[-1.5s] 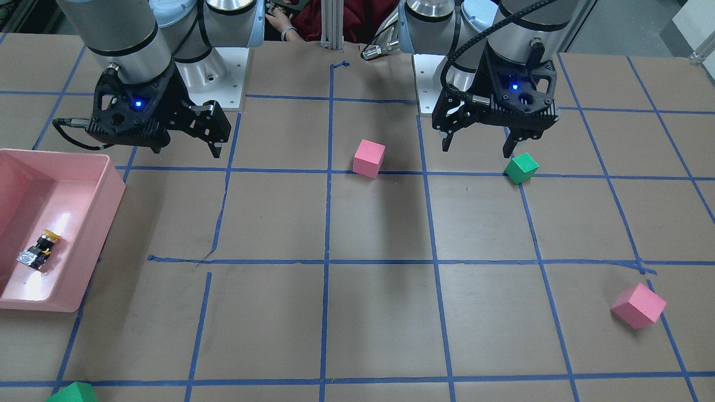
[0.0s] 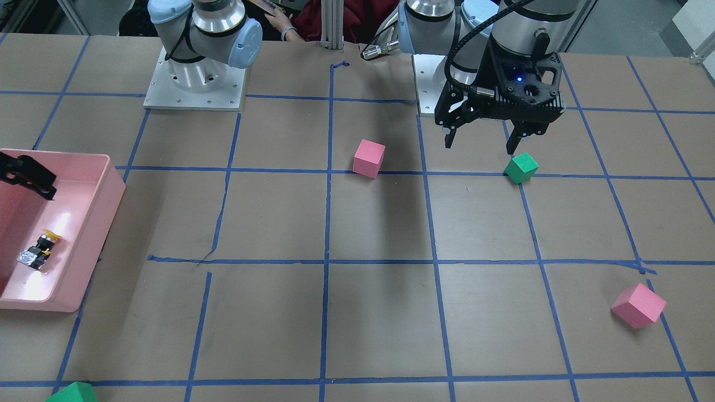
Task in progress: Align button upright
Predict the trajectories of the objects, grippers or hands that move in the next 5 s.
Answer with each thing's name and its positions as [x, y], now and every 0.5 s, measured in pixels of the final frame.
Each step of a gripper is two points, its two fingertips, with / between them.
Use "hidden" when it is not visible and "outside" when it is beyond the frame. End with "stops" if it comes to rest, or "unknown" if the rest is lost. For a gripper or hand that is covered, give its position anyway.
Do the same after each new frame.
yellow-capped push button: [39, 249] [39, 249] [39, 249] [39, 249] [37, 249] [24, 250] [12, 251] [4, 253] [72, 268] [190, 293] [261, 303]
robot's right gripper: [53, 196]/[1, 186] [36, 224]/outside [49, 234]/[7, 222] [56, 236]/[16, 225] [62, 239]/[23, 229] [58, 240]/[36, 234] [40, 239]/[21, 234] [18, 232]/outside [84, 249]/[60, 247] [201, 275]/[178, 273] [290, 279]/[270, 277]

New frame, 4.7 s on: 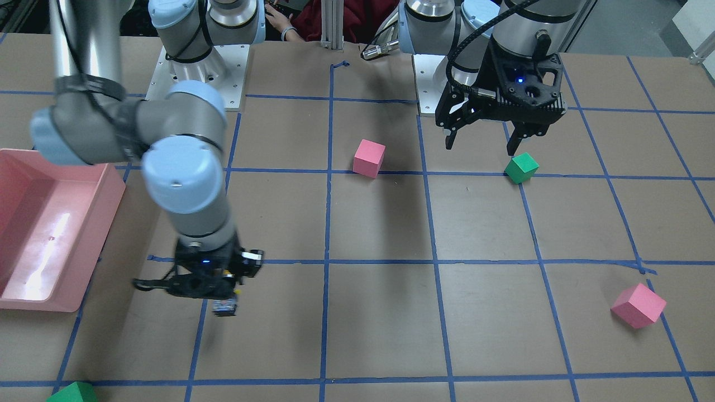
yellow-capped push button: [227, 300] [277, 304] [328, 308] [338, 306] stops
robot's left gripper: [505, 150]/[449, 146] [506, 152]/[450, 147] [506, 152]/[450, 147] [506, 152]/[450, 147] [503, 164]/[448, 159] [488, 184]/[437, 182] [448, 217]/[404, 217] [392, 242]/[359, 245] [360, 265]/[329, 268] [349, 282]/[308, 282] [346, 293]/[307, 292]
robot's right gripper: [237, 278]/[216, 276] [307, 280]/[287, 279] [341, 290]/[321, 290] [346, 287]/[328, 287] [349, 285]/[325, 285] [346, 277]/[302, 276] [282, 264]/[235, 257] [256, 223]/[207, 213] [244, 162]/[193, 153] [215, 150]/[163, 139] [191, 153]/[140, 140]

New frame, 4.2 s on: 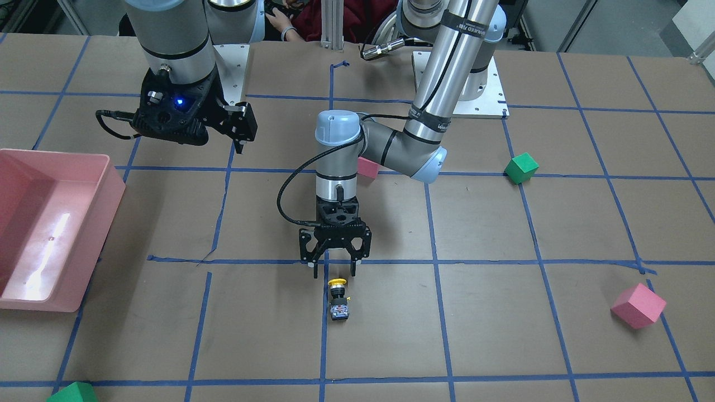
yellow-capped push button: [338, 300] [338, 303] [338, 305] [337, 307] [338, 296] [338, 267] [338, 239] [334, 250] stops
robot's left gripper: [352, 274]/[318, 277] [346, 289]/[304, 288] [351, 297]/[314, 296] [345, 303]/[327, 303] [355, 305]/[338, 305] [365, 261]/[348, 264] [338, 229]/[325, 237] [336, 244]/[326, 255] [334, 251]/[324, 261] [335, 247]/[324, 260] [363, 247]/[335, 274]
robot's right gripper: [237, 149]/[185, 140] [199, 156]/[149, 143] [186, 150]/[133, 136] [181, 151]/[128, 137] [183, 151]/[130, 137] [184, 151]/[131, 138] [182, 151]/[129, 137] [183, 152]/[129, 138] [186, 156]/[133, 142] [189, 159]/[137, 145] [189, 159]/[138, 146]

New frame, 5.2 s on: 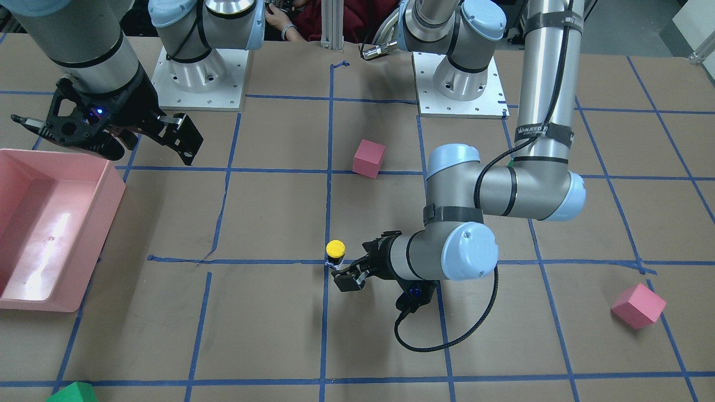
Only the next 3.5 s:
robot's left gripper: [376, 246]/[344, 269] [418, 217]/[373, 223] [451, 175]/[401, 167] [471, 178]/[417, 165] [479, 170]/[425, 157] [487, 153]/[432, 141] [499, 144]/[443, 139] [501, 138]/[446, 137]
robot's right gripper: [189, 158]/[137, 145] [187, 160]/[135, 146] [184, 170]/[131, 157] [182, 179]/[129, 165] [181, 187]/[128, 173] [178, 187]/[124, 173] [200, 174]/[145, 163] [229, 149]/[173, 144]

